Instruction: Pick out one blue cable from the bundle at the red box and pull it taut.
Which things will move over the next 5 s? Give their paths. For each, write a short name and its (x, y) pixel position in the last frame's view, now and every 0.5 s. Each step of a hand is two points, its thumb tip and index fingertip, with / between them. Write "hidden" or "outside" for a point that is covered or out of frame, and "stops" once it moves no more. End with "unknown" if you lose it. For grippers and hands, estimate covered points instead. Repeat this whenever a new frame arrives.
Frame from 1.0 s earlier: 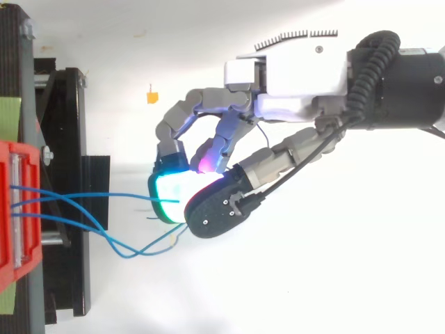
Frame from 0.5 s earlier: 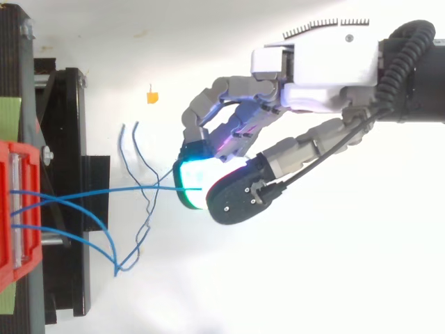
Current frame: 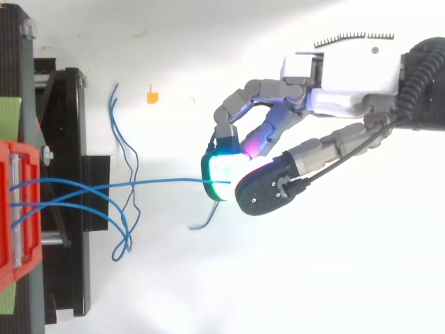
blue cable: (143, 182) (151, 183) (159, 184) (160, 186) (160, 184) (161, 180) (163, 172) (165, 166) stops
blue cable: (106, 217) (106, 216) (106, 216) (106, 216) (105, 215) (106, 211) (109, 204) (112, 199) stops
robot hand: (239, 198)/(222, 194) (239, 208)/(220, 203) (238, 218)/(218, 212) (238, 217)/(218, 212) (244, 207)/(225, 204) (259, 190)/(239, 188) (274, 182)/(246, 179) (285, 176)/(252, 172) stops

